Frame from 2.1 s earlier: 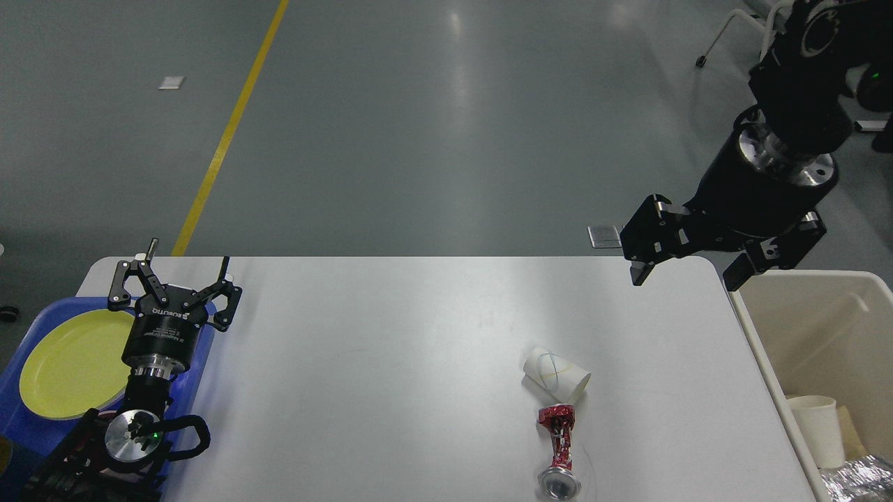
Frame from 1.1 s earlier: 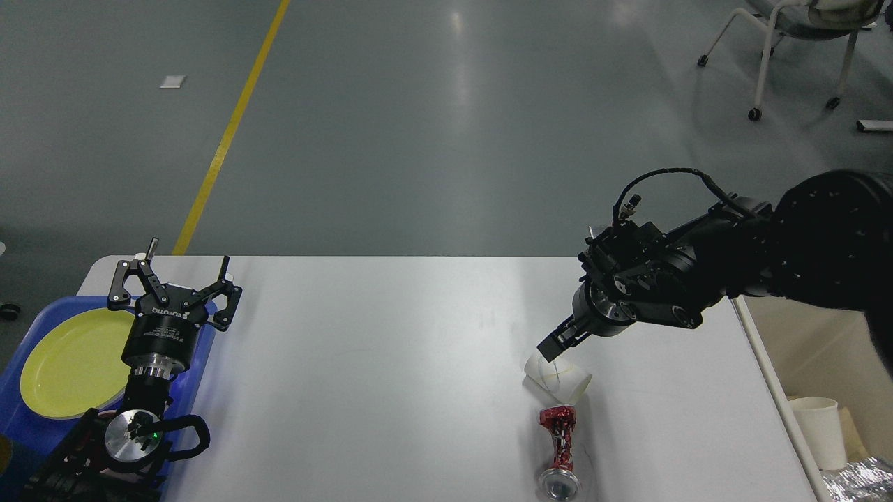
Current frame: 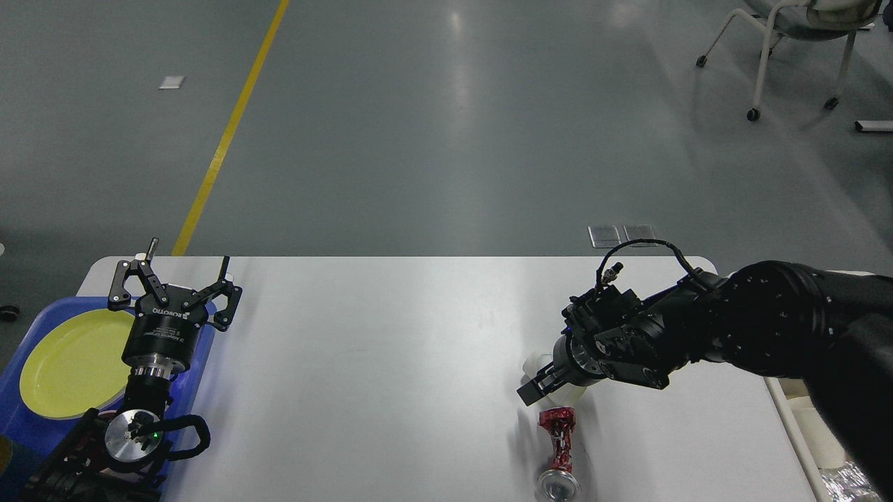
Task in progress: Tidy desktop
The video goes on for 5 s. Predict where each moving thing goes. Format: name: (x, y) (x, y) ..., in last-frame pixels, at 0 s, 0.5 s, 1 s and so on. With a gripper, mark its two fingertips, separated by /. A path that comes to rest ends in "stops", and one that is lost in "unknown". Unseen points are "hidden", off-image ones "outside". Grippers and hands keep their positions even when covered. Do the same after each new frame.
white paper cup: (557, 375) (555, 377) (557, 367) (580, 324) (628, 281) (732, 287) (888, 325) (884, 416) (881, 427) (870, 431) (832, 462)
robot's right gripper: (527, 389)/(566, 360) (531, 388)/(565, 364) (559, 370)/(559, 370) (567, 316)/(567, 316) (615, 278)/(615, 278) (731, 264)/(731, 264) outside outside (869, 432)/(874, 435) (845, 420)/outside (842, 415)/outside

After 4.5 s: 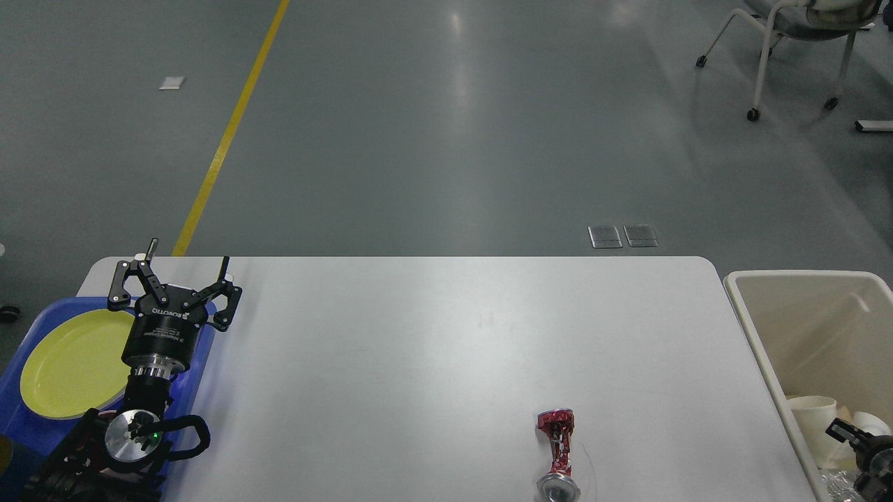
white paper cup: (869, 431) (832, 463) hidden hidden hidden hidden hidden hidden hidden hidden hidden
robot's right gripper: (844, 420)/outside (842, 414)/outside (822, 326)/(890, 349) (709, 257)/(793, 264) (652, 280)/(744, 281) (607, 336)/(683, 341) (563, 415)/(624, 426) (534, 433)/(588, 448) (531, 429)/(579, 442) (553, 444)/(553, 444) (561, 445)/(561, 445)

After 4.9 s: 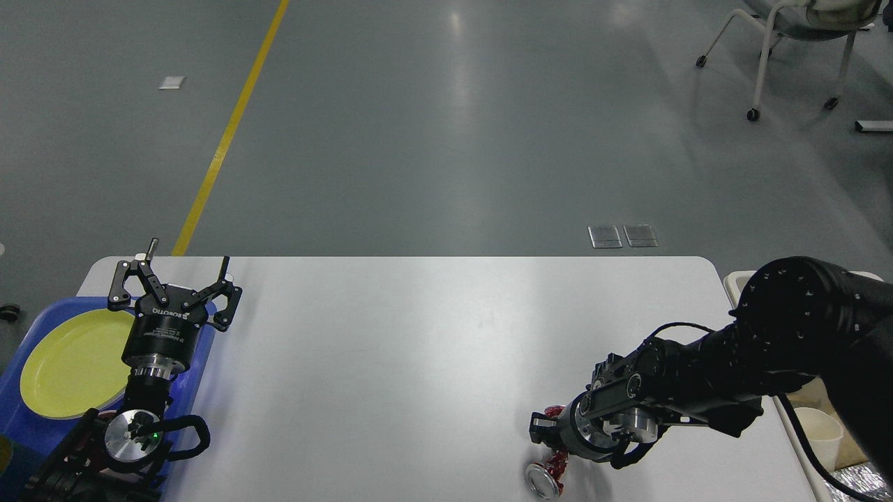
crushed red can: (551, 453) (555, 449) (607, 420) (665, 369) (806, 326) (859, 382) (875, 455) (866, 456) (858, 454) (855, 461) (854, 463)
robot's right gripper: (559, 443)/(559, 443) (565, 439)/(565, 439) (604, 416)/(604, 416) (658, 339)/(658, 339) (821, 303)/(821, 303) outside outside (878, 420)/outside (881, 414)/outside (884, 366)/outside (875, 207)/(852, 261)

